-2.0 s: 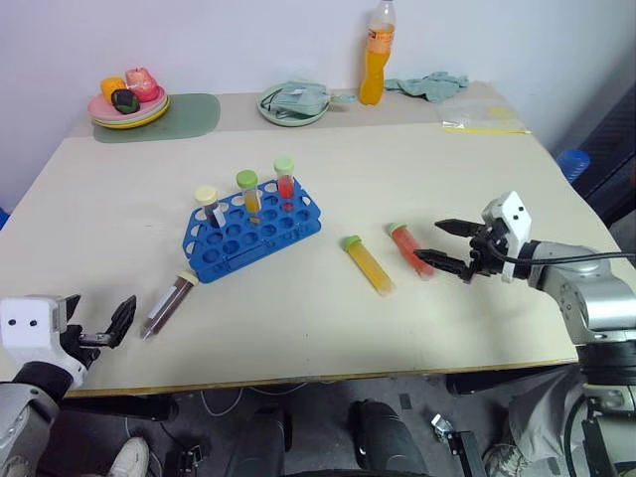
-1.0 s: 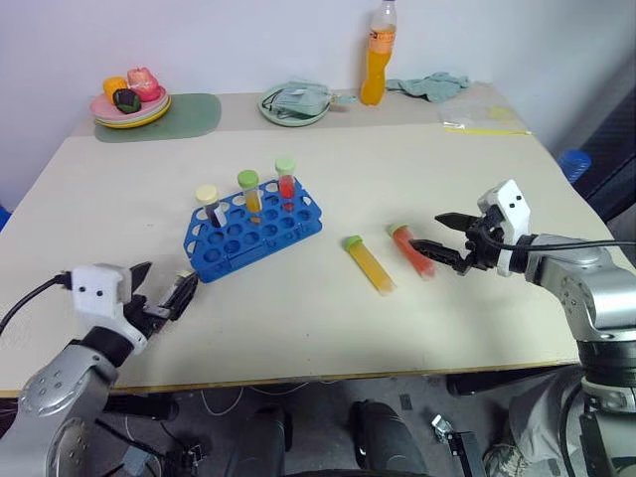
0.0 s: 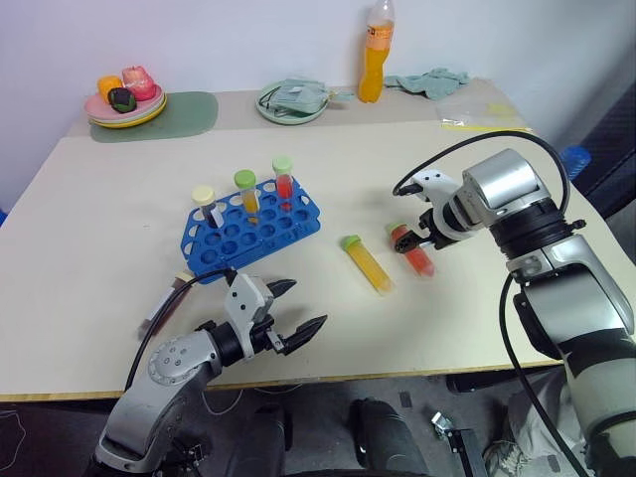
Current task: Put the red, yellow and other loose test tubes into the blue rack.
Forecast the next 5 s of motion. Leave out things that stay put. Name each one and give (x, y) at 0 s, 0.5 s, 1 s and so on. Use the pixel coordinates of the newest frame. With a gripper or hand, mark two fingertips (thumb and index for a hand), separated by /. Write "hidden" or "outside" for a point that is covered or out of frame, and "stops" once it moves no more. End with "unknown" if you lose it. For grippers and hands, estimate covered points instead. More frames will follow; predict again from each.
red test tube with green cap: (411, 250) (372, 207) (315, 185) (295, 185) (292, 186) (292, 205) (292, 205) (292, 205) (292, 205) (292, 205) hidden
yellow test tube with green cap: (369, 265) (369, 265) hidden hidden hidden hidden (378, 254) (397, 246) (357, 234) (279, 219) (255, 197)
left gripper: (296, 281)/(327, 316) (270, 276)/(305, 306) (215, 252)/(258, 273) (194, 239)/(240, 257) (209, 244)/(252, 262) (211, 250)/(253, 267) (212, 259)/(252, 277) (251, 261)/(288, 285) (236, 270)/(274, 290) (180, 273)/(225, 280) (160, 258)/(210, 265)
right gripper: (396, 248)/(419, 226) (360, 208)/(376, 192) (305, 179)/(323, 171) (285, 177)/(304, 173) (282, 177)/(300, 173) (275, 196)/(304, 178) (311, 203)/(341, 177) (367, 230)/(396, 213) (335, 235)/(361, 215) (268, 227)/(286, 206) (241, 195)/(262, 185)

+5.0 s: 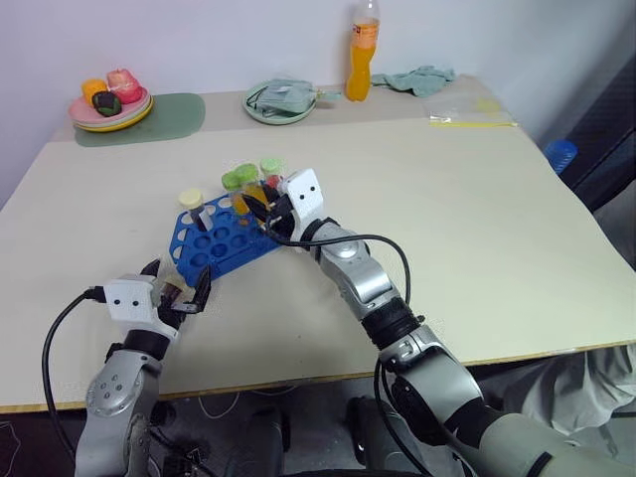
yellow test tube with green cap: (255, 197) (255, 199) (249, 202) (243, 204) (243, 204) (241, 204) (240, 206) (237, 207) (234, 207) (230, 213) (227, 215)
left gripper: (160, 258)/(210, 265) (179, 258)/(228, 266) (186, 259)/(234, 269) (188, 261)/(235, 269) (182, 261)/(230, 270) (179, 258)/(227, 269) (181, 255)/(229, 266) (186, 247)/(233, 259) (216, 218)/(261, 231) (223, 208)/(267, 218) (207, 232)/(253, 237)
right gripper: (241, 195)/(262, 185) (239, 197)/(260, 187) (232, 200)/(252, 188) (223, 202)/(244, 188) (196, 191)/(228, 159) (200, 206)/(232, 168) (196, 216)/(221, 171) (239, 235)/(254, 186) (270, 258)/(288, 211) (286, 263)/(306, 220) (290, 267)/(310, 227)

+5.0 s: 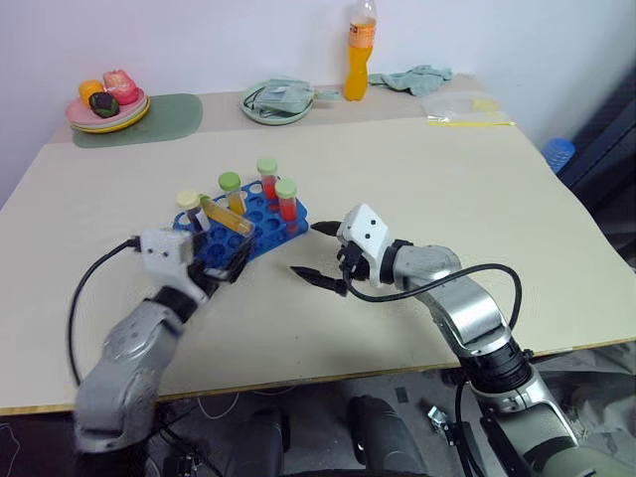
yellow test tube with green cap: (227, 215) (227, 215) (223, 213) (216, 210) (204, 184) (255, 223) (326, 284) (328, 277) (328, 254) (331, 249) (329, 244)
left gripper: (207, 232)/(253, 237) (159, 258)/(205, 267) (151, 269)/(196, 280) (157, 271)/(202, 281) (163, 271)/(208, 282) (179, 269)/(223, 280) (198, 266)/(240, 280) (206, 269)/(246, 284) (211, 280)/(251, 294) (217, 278)/(257, 292) (223, 275)/(262, 290)
right gripper: (290, 267)/(310, 227) (234, 264)/(255, 222) (217, 245)/(239, 215) (227, 234)/(241, 215) (217, 206)/(232, 188) (270, 243)/(284, 217) (343, 303)/(353, 266) (318, 300)/(329, 263) (320, 277)/(331, 242) (323, 258)/(331, 236) (317, 253)/(325, 232)
human hand: outside outside outside outside outside (613, 177)/(604, 176) (590, 169)/(580, 169) (590, 171)/(580, 170) (586, 166)/(577, 167) (585, 168)/(575, 169) (577, 164)/(566, 165)

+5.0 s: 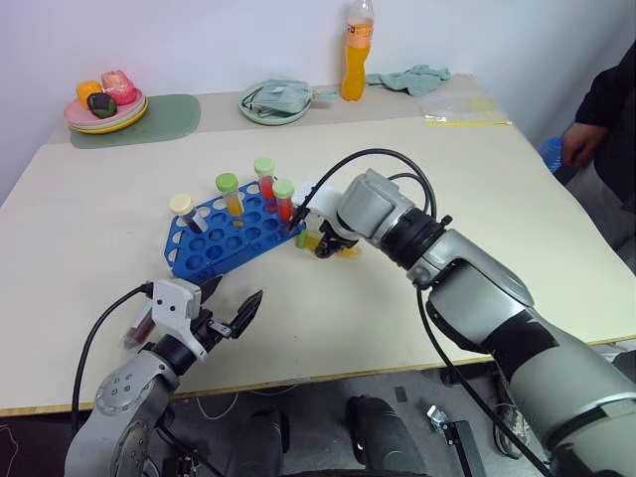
yellow test tube with green cap: (329, 244) (322, 236) (252, 212) (243, 201) (239, 198) (239, 200) stops
left gripper: (223, 275)/(262, 290) (222, 277)/(263, 291) (212, 272)/(252, 285) (189, 263)/(233, 277) (197, 262)/(240, 278) (201, 262)/(244, 279) stops
right gripper: (317, 253)/(325, 232) (305, 238)/(316, 218) (235, 214)/(255, 193) (225, 195)/(246, 183) (221, 190)/(242, 180) (220, 193)/(241, 183) (218, 195)/(240, 185) (218, 194)/(240, 185) (218, 194)/(240, 184) (220, 195)/(242, 185) (224, 197)/(244, 187)
human hand: (577, 164)/(566, 165) (583, 167)/(572, 168) (576, 165)/(565, 166) (579, 167)/(567, 168) (579, 167)/(567, 168) (579, 167)/(568, 168) (579, 166)/(568, 167) (583, 164)/(572, 165) (586, 164)/(575, 166) (592, 171)/(581, 171) (598, 175)/(586, 174)

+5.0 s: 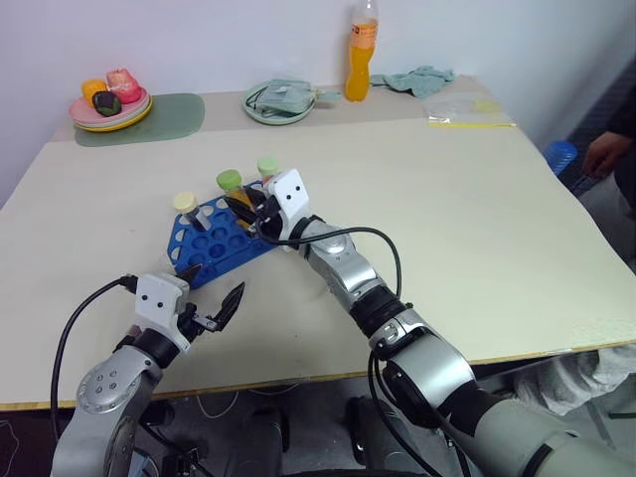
yellow test tube with green cap: (241, 203) (246, 208) (249, 215) (252, 221) (252, 221) (252, 221) (255, 220) (262, 219) stops
dark brown test tube with cream cap: (159, 310) (159, 310) (159, 310) (159, 310) (156, 310) (145, 288) (156, 247) (215, 227) (229, 223) (227, 226) (226, 230)
left gripper: (202, 264)/(244, 281) (191, 265)/(234, 281) (178, 266)/(222, 281) (150, 261)/(197, 276) (156, 286)/(183, 298) (140, 277)/(160, 284) (147, 238)/(167, 241) (205, 216)/(225, 218) (218, 211)/(239, 214) (216, 214)/(237, 216) (214, 219)/(235, 221)
right gripper: (224, 197)/(244, 187) (222, 206)/(245, 187) (218, 217)/(245, 188) (216, 221)/(247, 180) (281, 290)/(288, 243) (306, 314)/(305, 266) (306, 303)/(310, 258) (306, 286)/(320, 247) stops
human hand: (598, 175)/(586, 174) outside outside outside (574, 148)/(561, 145) (564, 150)/(554, 148) (564, 158)/(555, 156) (571, 155)/(562, 154) (570, 154)/(559, 154) (570, 156)/(559, 156) (574, 160)/(563, 159)

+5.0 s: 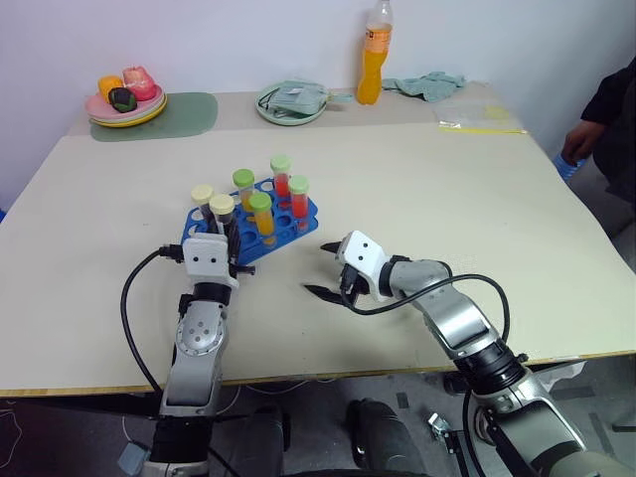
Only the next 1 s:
left gripper: (214, 219)/(235, 221) (192, 231)/(238, 237) (111, 248)/(161, 260)
right gripper: (304, 286)/(320, 247) (330, 268)/(350, 233) (376, 264)/(396, 232)

